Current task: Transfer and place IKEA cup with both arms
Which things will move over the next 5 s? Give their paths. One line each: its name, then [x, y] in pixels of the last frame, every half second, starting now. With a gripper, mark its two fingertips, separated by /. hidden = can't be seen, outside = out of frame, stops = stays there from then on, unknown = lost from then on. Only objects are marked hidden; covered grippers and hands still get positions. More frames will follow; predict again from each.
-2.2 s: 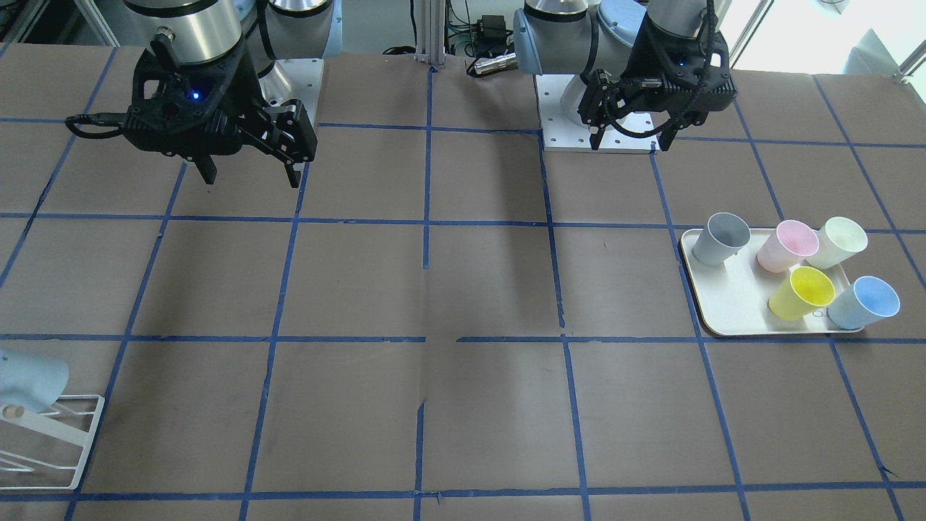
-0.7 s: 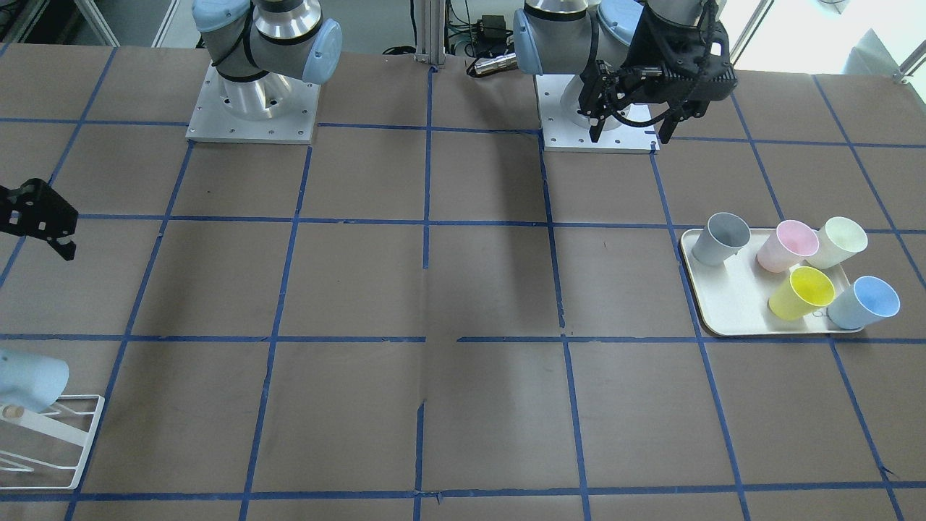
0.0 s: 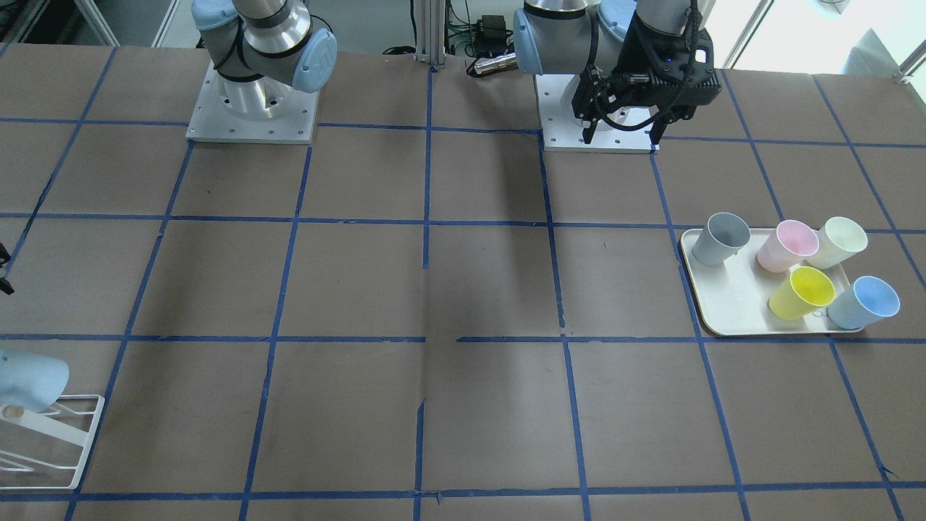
light blue cup: [25, 381] [24, 382] [24, 383] [22, 384] [18, 385] [14, 386] [16, 366] [35, 333] [54, 301] [146, 243] [249, 182]
robot's left gripper: [649, 140]/[588, 137] [652, 137]/[590, 134] [657, 135]/[594, 132] [659, 133]/[596, 130] [660, 132]/[596, 129] [658, 136]/[595, 133] [654, 136]/[592, 133] [650, 136]/[589, 134] [644, 139]/[585, 136] [650, 144]/[590, 141] [632, 151]/[580, 136]
robot's right gripper: outside outside outside outside outside outside outside outside [22, 239]/outside [127, 199]/[101, 237] [215, 123]/[209, 161]

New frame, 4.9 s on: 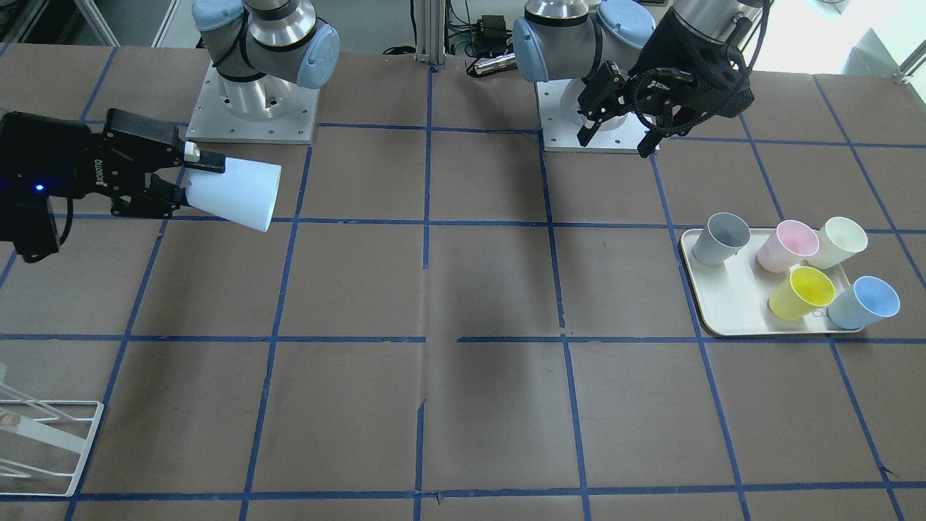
light blue cup: [234, 191] [314, 142] [369, 113] [421, 87] [445, 76] [457, 72] [459, 70] [459, 66] [459, 62] [461, 60] [481, 75]
robot's left gripper: [638, 152]/[584, 139] [601, 135]/[567, 105] [549, 107]/[543, 61] [524, 85]/[538, 33] [508, 60]/outside [486, 58]/outside [476, 48]/[480, 0] [472, 26]/[472, 19] [471, 18]/[471, 14] [470, 14]/[471, 11] [502, 71]/[502, 69]
robot's right gripper: [200, 137]/[192, 176] [287, 80]/[285, 118] [383, 42]/[376, 85] [422, 17]/[413, 65] [427, 11]/[418, 61] [447, 6]/[436, 56] [449, 6]/[438, 56] [449, 6]/[438, 56] [448, 5]/[437, 56] outside/[427, 66] [424, 6]/[412, 75]

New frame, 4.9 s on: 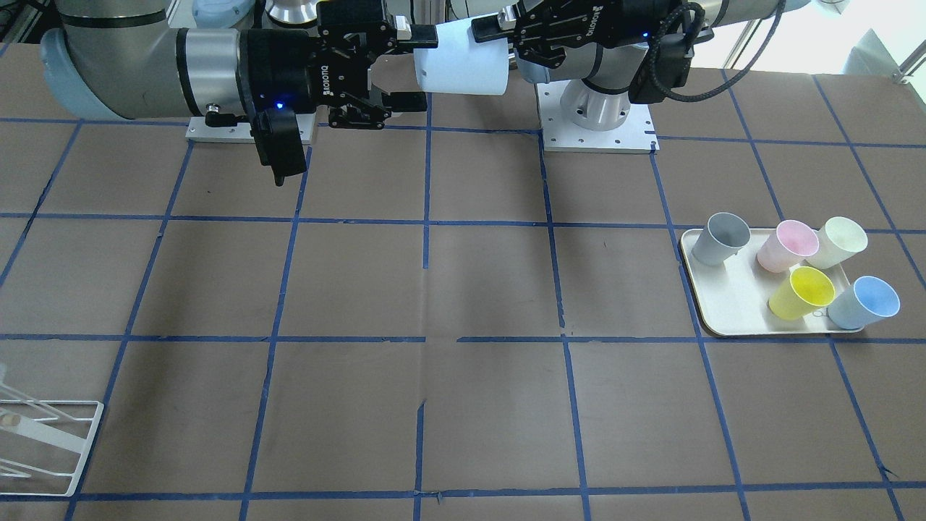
light blue cup: [463, 59] [564, 144] [640, 182] [714, 215] [743, 250] [747, 270] [745, 281] [743, 291] stops
robot's left gripper: [493, 57]/[493, 55] [562, 122]/[561, 120] [634, 174]/[632, 174] [696, 201]/[693, 201] [721, 248]/[718, 248] [736, 276]/[734, 276] [734, 293]/[731, 293] [731, 300]/[729, 299] [727, 300]/[723, 299] [742, 293]/[711, 288] [769, 251]/[715, 246]
robot's right gripper: [430, 4]/[417, 72] [388, 22]/[374, 90] [359, 67]/[335, 129] [307, 117]/[267, 169] [254, 150]/[196, 189] [233, 163]/[160, 186] [257, 182]/[177, 190] [258, 206]/[173, 204] [270, 208]/[187, 205] [272, 199]/[191, 196] [271, 198]/[189, 195]

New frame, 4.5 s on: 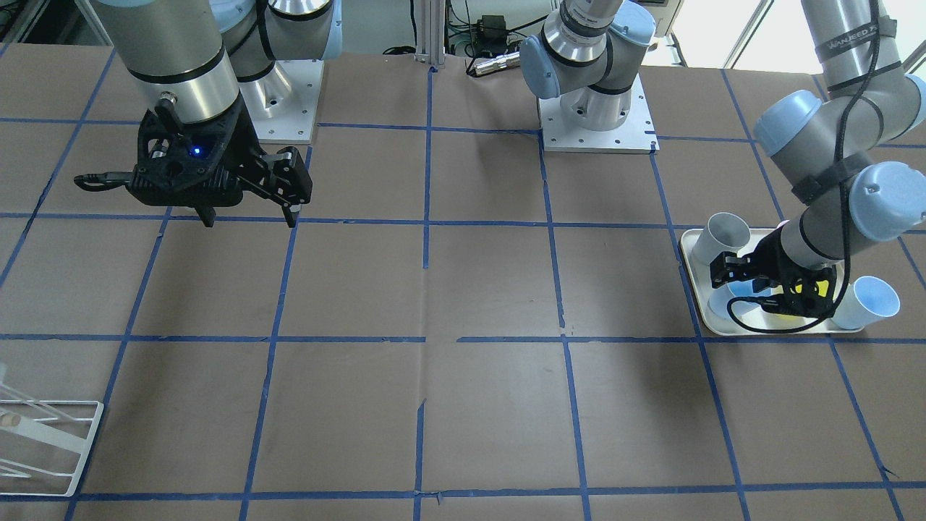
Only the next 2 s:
robot's left gripper: [742, 293]/[711, 288] [769, 251]/[715, 246] [745, 196]/[685, 193] [689, 163]/[625, 155] [672, 155]/[609, 145]

